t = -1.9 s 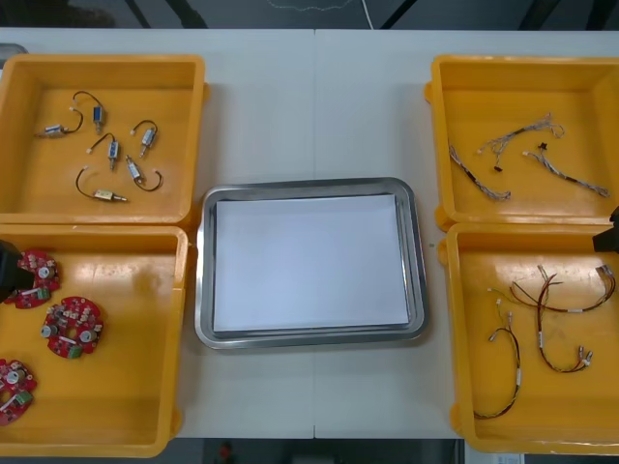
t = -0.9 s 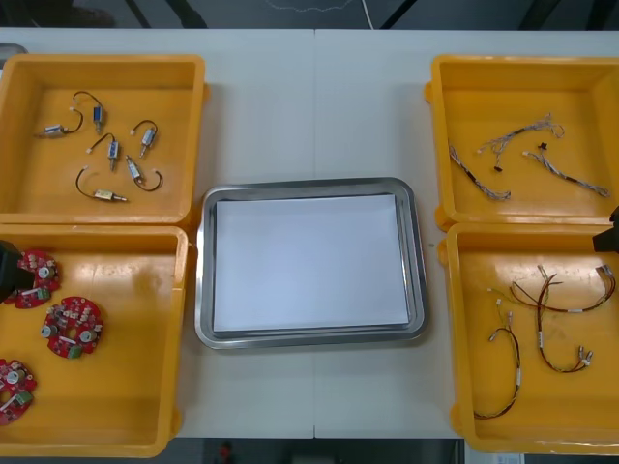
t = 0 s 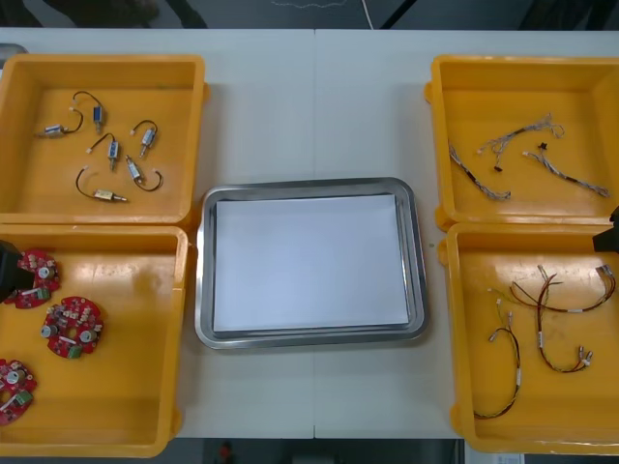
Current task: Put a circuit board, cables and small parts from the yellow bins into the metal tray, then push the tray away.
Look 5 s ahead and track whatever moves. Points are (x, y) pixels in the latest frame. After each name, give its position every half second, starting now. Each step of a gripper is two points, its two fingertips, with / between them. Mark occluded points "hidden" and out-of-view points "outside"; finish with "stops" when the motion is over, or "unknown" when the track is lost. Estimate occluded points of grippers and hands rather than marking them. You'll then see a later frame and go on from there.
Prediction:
left gripper: (32, 280)/(4, 261) (32, 280)/(4, 261) (32, 280)/(4, 261) (32, 280)/(4, 261) (28, 299)/(3, 280) (24, 318)/(1, 300) (20, 336)/(0, 319) (30, 352)/(0, 338) (35, 368)/(1, 357) (40, 377)/(3, 368) (41, 380)/(5, 373)
right gripper: (594, 244)/(612, 217) (594, 244)/(612, 217) (594, 244)/(612, 217) (594, 244)/(612, 217) (602, 266)/(609, 237) (611, 287)/(605, 256) (617, 309)/(602, 276) (616, 321)/(595, 283) (600, 323)/(583, 284) (578, 326)/(566, 288) (565, 330)/(553, 294)

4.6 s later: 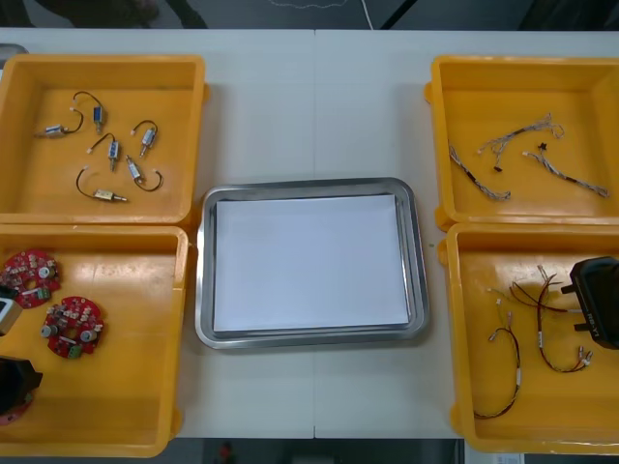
red round circuit board: (9, 392) (9, 392) (6, 369) (4, 347) (1, 325) (86, 287) (179, 287) (227, 289) (242, 290) stops
red, black and yellow cable: (565, 296) (565, 296) (582, 295) (600, 293) (617, 292) (617, 294) (613, 252) (583, 253) (562, 256) (552, 251) (542, 247)
left gripper: (41, 378)/(4, 369) (42, 381)/(6, 374) (34, 362)/(5, 355) (27, 342)/(5, 335) (19, 323)/(4, 316) (107, 289)/(92, 280) (198, 288)/(183, 278) (246, 288)/(231, 280) (258, 279)/(239, 270) (253, 264)/(228, 252) (249, 249)/(217, 234)
right gripper: (574, 328)/(562, 290) (563, 331)/(551, 295) outside outside outside outside outside (594, 267)/(589, 259) (587, 263)/(582, 255) (575, 256)/(570, 249) (563, 250)/(558, 242)

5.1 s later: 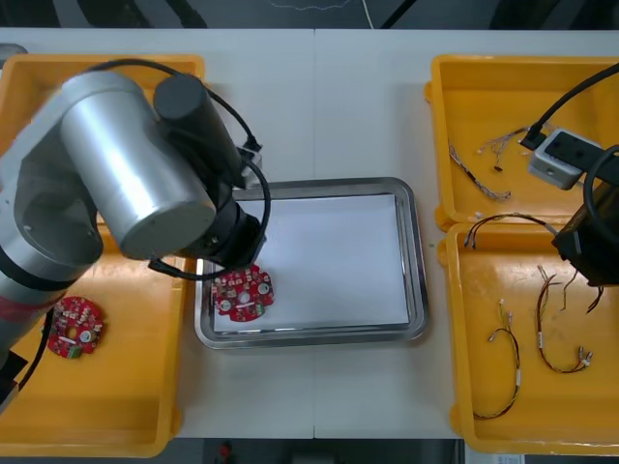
red, black and yellow cable: (540, 246) (461, 259) (385, 267) (362, 280) (348, 295) stops
left gripper: (248, 246)/(215, 230) (177, 180)/(142, 167) (86, 162)/(49, 154) (68, 142)/(31, 135) (65, 131)/(29, 124) (64, 122)/(33, 124) (65, 112)/(37, 127) (65, 106)/(41, 131) (62, 113)/(44, 135) (59, 120)/(48, 136) (59, 123)/(49, 136)
right gripper: (561, 248)/(556, 241) (480, 252)/(478, 244) (401, 258)/(401, 249) (372, 271)/(373, 263) (355, 286)/(356, 278) (362, 282)/(363, 266) (375, 272)/(376, 247) (401, 252)/(401, 221) (483, 185)/(471, 164) (573, 167)/(558, 151) (600, 154)/(579, 136)

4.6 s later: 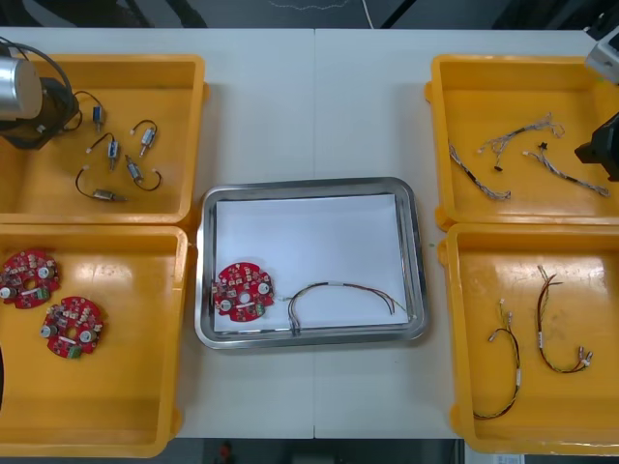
small solenoid with black lead: (59, 127) (59, 129) (60, 131) (82, 139) (136, 155) (190, 171) (220, 202) (244, 237) stops
grey wire harness: (566, 173) (566, 173) (566, 173) (566, 173) (566, 173) (566, 173) (566, 173) (566, 173) (567, 172) (568, 170) (590, 145)
left gripper: (58, 122)/(49, 136) (59, 123)/(49, 136) (60, 124)/(49, 135) (82, 131)/(71, 140) (137, 148)/(125, 156) (191, 164)/(180, 171) (220, 196)/(209, 202) (243, 231)/(232, 238) (246, 226)/(229, 237) (250, 221)/(226, 236) (232, 179)/(203, 197)
right gripper: (592, 166)/(576, 151) (602, 151)/(579, 132) (613, 137)/(582, 114) (613, 134)/(582, 108) (599, 149)/(579, 121) (585, 164)/(575, 134) (575, 178)/(568, 149) (565, 192)/(559, 164) (566, 184)/(561, 166) (567, 177)/(563, 168) (591, 151)/(587, 144)

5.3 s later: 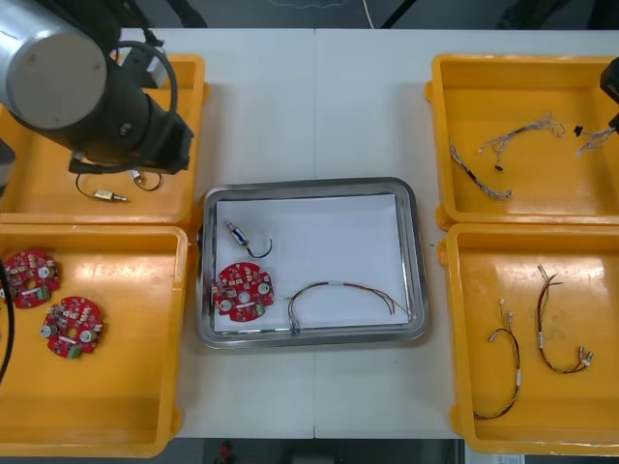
grey wire harness: (611, 129) (572, 89) (481, 116) (418, 181) (372, 215) (347, 234) (343, 238) stops
small solenoid with black lead: hidden hidden (94, 110) (94, 110) hidden hidden hidden (76, 93) (104, 97) hidden hidden
left gripper: (180, 146)/(153, 163) (125, 115)/(94, 128) (110, 110)/(77, 116) (105, 110)/(73, 113) (111, 114)/(81, 115) (109, 115)/(88, 115) (106, 114)/(92, 114) (94, 104)/(81, 103) (114, 102)/(101, 100) (190, 125)/(176, 124) (254, 172)/(240, 171)
right gripper: (615, 129)/(610, 123) (576, 85)/(570, 81) (478, 123)/(483, 116) (424, 189)/(426, 182) (374, 220)/(374, 213) (349, 238)/(349, 230) (348, 246)/(346, 227) (378, 236)/(376, 206) (440, 185)/(428, 159) (525, 174)/(503, 154) (603, 217)/(581, 201)

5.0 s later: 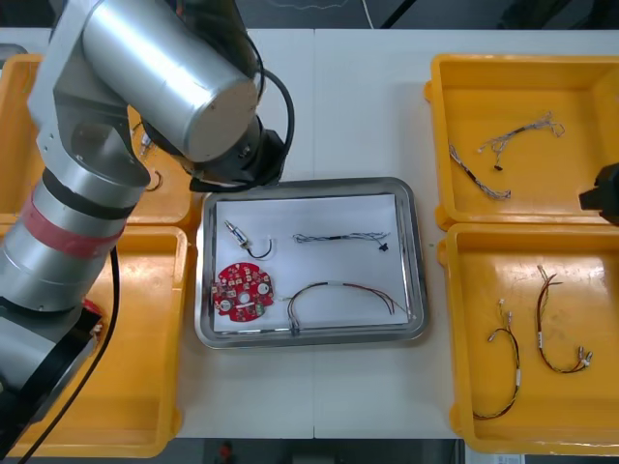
left gripper: (253, 170)/(240, 169) (262, 198)/(249, 198) (267, 218)/(254, 217) (271, 220)/(250, 218) (233, 207)/(203, 202) (156, 188)/(123, 180) (84, 214)/(50, 202) (37, 262)/(9, 247) (24, 280)/(0, 263) stops
right gripper: (603, 217)/(581, 201) outside (617, 296)/(617, 267) (617, 298)/(616, 268) (591, 304)/(580, 276) (537, 313)/(516, 287) (464, 312)/(449, 284) (373, 313)/(370, 282) (324, 330)/(324, 301) (314, 348)/(314, 326) (311, 354)/(311, 342)

